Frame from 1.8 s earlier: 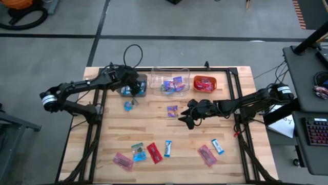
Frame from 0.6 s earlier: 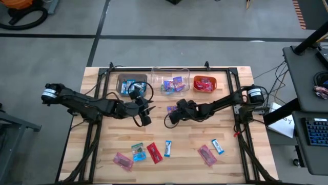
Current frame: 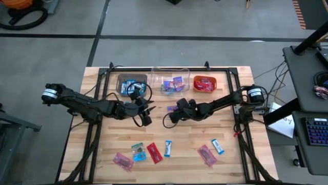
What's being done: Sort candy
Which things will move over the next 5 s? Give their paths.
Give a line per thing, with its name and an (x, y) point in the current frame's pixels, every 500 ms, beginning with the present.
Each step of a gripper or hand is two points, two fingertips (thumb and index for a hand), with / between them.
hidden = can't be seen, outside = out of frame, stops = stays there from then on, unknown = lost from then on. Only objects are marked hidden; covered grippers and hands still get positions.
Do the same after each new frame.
purple candy packet: (173, 111) (172, 110) (171, 106) (171, 103) (172, 92) (173, 85) (174, 84) (175, 83) stops
robot's left gripper: (154, 102)/(156, 106) (154, 102)/(156, 106) (154, 102)/(156, 106) (151, 108)/(152, 112) (148, 116)/(149, 119) (145, 122)/(145, 126) (144, 123)/(145, 126) (140, 137)/(140, 140) (126, 159)/(126, 163) (124, 166)/(123, 170) (125, 159)/(124, 164)
robot's right gripper: (174, 109)/(178, 107) (173, 110)/(176, 108) (174, 111)/(174, 111) (172, 107)/(172, 107) (178, 84)/(178, 84) (180, 80)/(180, 80) (179, 80)/(181, 79) (178, 82)/(180, 80) (176, 85)/(177, 84) stops

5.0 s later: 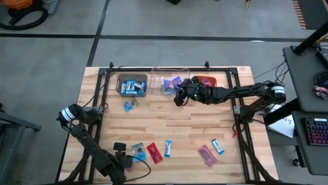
pink candy packet: (124, 162) (127, 158) (130, 154) (136, 142) (138, 138) (137, 137) (137, 135) (137, 134) (138, 134) (144, 127) (152, 117)
robot's left gripper: (125, 159)/(124, 164) (124, 160)/(124, 161) (128, 157)/(128, 157) (135, 145)/(135, 145) (139, 133)/(139, 133) (134, 135)/(134, 135) (132, 136)/(132, 136) (132, 133)/(132, 133) (138, 133)/(138, 133) (136, 132)/(136, 132) (133, 126)/(133, 126)
robot's right gripper: (175, 87)/(177, 85) (175, 89)/(177, 87) (171, 100)/(172, 98) (160, 123)/(159, 120) (151, 130)/(150, 124) (148, 132)/(148, 126) (141, 137)/(142, 129) (141, 138)/(142, 131) (142, 137)/(143, 131) (142, 133)/(142, 133) (153, 120)/(153, 120)

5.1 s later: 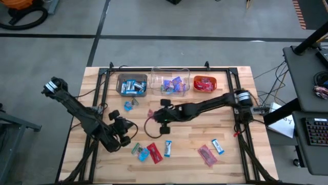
pink candy packet: (154, 115) (183, 92) (202, 83) stops
robot's left gripper: (133, 125)/(133, 125) (133, 120)/(133, 120) (134, 119)/(134, 119) (134, 119)/(134, 119) (134, 119)/(134, 119) (134, 118)/(134, 118) (134, 118)/(134, 118) (134, 118)/(134, 118) (137, 132)/(137, 132) (139, 142)/(138, 147) (141, 142)/(141, 150)
robot's right gripper: (156, 116)/(156, 116) (187, 87)/(187, 87) (205, 81)/(205, 81) (206, 81)/(207, 80) (205, 81)/(209, 80) (206, 78)/(206, 78) (205, 81)/(205, 81) (202, 79)/(202, 79) (193, 96)/(193, 96) (192, 100)/(192, 100) (192, 101)/(192, 100)

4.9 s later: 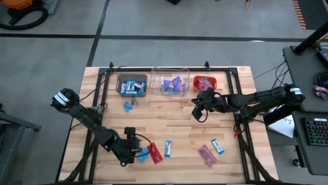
blue and green candy bag: (140, 152) (140, 151) (139, 149) (137, 145) (137, 142) (138, 138) (139, 138) (141, 138) (150, 118) (158, 99) (165, 84)
human hand on the right: outside outside outside outside outside (67, 22)/(65, 25) outside (180, 14)/(176, 16) (215, 10)/(211, 13) (251, 7)/(246, 9) (279, 4)/(275, 7)
robot's left gripper: (141, 142)/(141, 150) (140, 141)/(140, 149) (138, 144)/(138, 145) (137, 143)/(137, 143) (138, 139)/(138, 139) (139, 136)/(139, 136) (140, 136)/(140, 137) (140, 137)/(140, 137) (135, 127)/(135, 127) (133, 116)/(133, 116) (134, 116)/(134, 116)
robot's right gripper: (192, 101)/(192, 100) (192, 101)/(192, 100) (190, 101)/(190, 101) (180, 109)/(181, 109) (163, 126)/(163, 122) (148, 140)/(146, 132) (143, 140)/(142, 137) (145, 138)/(145, 138) (151, 117)/(151, 117) (167, 80)/(167, 80) (170, 79)/(171, 78)

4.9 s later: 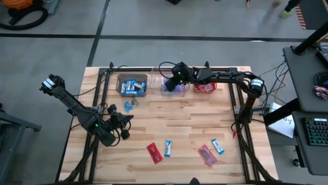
red candy packet: (155, 153) (155, 153) (155, 153) (155, 153) (155, 153) (155, 153) (156, 154) (155, 153) (155, 145) (155, 137) (155, 136)
robot's left gripper: (134, 116)/(134, 116) (134, 116)/(134, 116) (136, 118)/(136, 118) (143, 129)/(143, 133) (150, 139)/(150, 146) (154, 142)/(154, 149) (153, 143)/(153, 150) (153, 146)/(153, 146) (153, 135)/(153, 135) stops
robot's right gripper: (169, 79)/(170, 79) (168, 81)/(171, 77) (170, 107)/(170, 102) (180, 129)/(180, 124) (185, 140)/(184, 133) (185, 150)/(184, 142) (186, 150)/(185, 142) (178, 149)/(178, 141) (162, 142)/(163, 134) (154, 140)/(157, 133) (156, 139)/(157, 134)

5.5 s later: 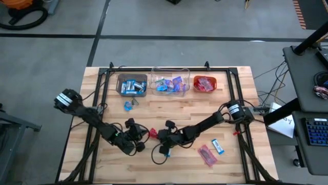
red candy packet: (154, 134) (172, 108) (188, 89) (201, 83) stops
robot's left gripper: (148, 132)/(148, 132) (145, 127)/(145, 127) (143, 123)/(143, 123) (142, 120)/(142, 120) (142, 119)/(142, 119) (142, 117)/(142, 117) (142, 118)/(142, 118) (143, 119)/(143, 119) (143, 118)/(143, 118) (143, 118)/(143, 118) (146, 121)/(146, 121)
robot's right gripper: (157, 137)/(158, 135) (172, 116)/(173, 115) (197, 87)/(197, 85) (207, 83)/(208, 82) (203, 84)/(204, 82) (203, 83)/(207, 77) (197, 100)/(201, 95) (199, 128)/(204, 123) (213, 146)/(219, 139) (214, 147)/(217, 142) (212, 142)/(212, 142)

